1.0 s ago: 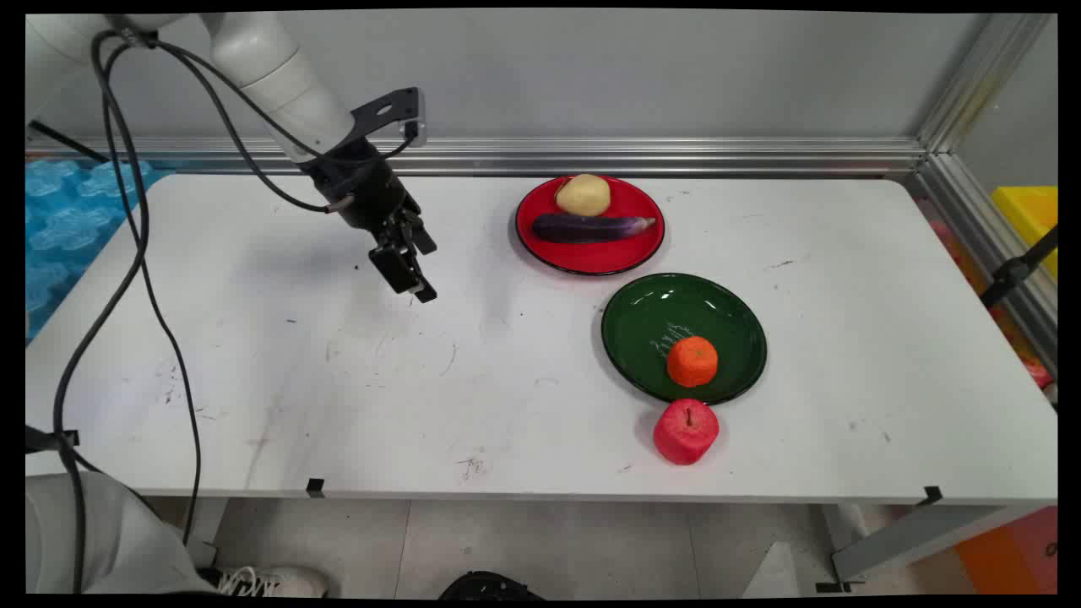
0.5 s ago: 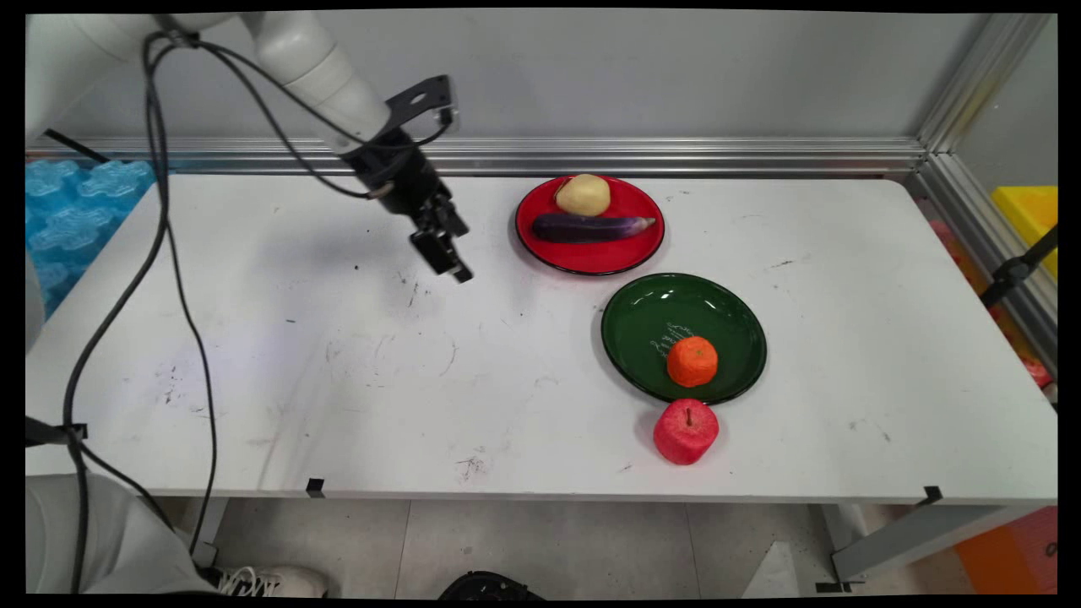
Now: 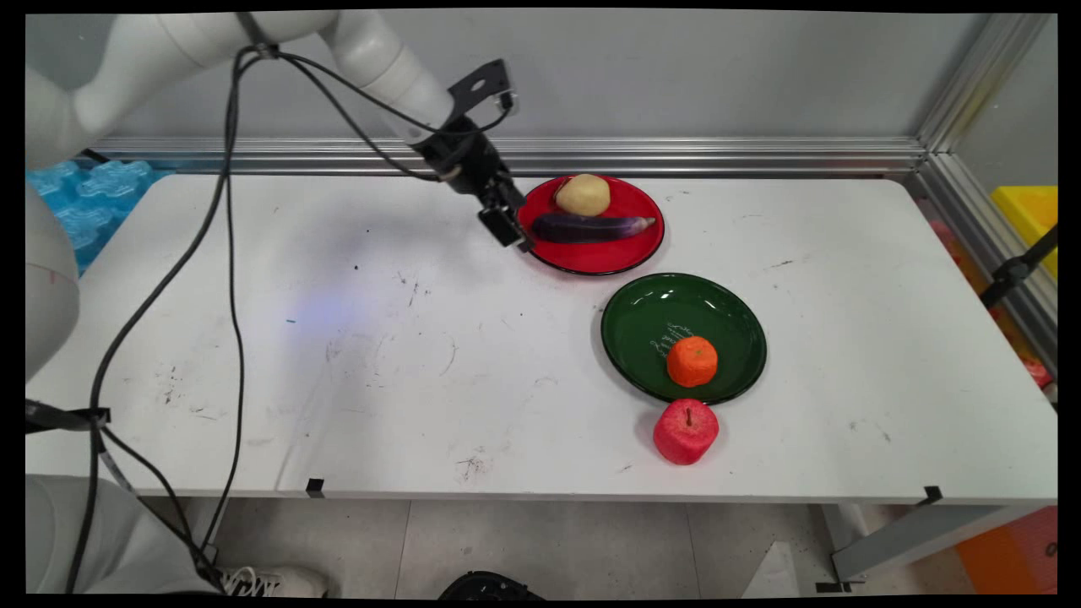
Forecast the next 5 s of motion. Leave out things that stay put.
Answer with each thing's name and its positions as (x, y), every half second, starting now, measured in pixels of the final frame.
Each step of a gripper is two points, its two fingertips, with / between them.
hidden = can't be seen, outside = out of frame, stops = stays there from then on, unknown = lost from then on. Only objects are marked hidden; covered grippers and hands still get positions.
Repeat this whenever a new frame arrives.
purple eggplant: (591, 228) (591, 228) (591, 228) (591, 228) (591, 229) (593, 232) (598, 232) (611, 221) (648, 225) (680, 250) (686, 275)
robot gripper: (527, 248)/(520, 203) (553, 236)/(552, 194) (571, 237)/(574, 195) (584, 247)/(585, 201) (589, 254)/(590, 210) (592, 252)/(594, 219) (594, 242)/(598, 223) (607, 230)/(609, 213) (648, 233)/(649, 214) (680, 259)/(680, 238) (689, 284)/(689, 264)

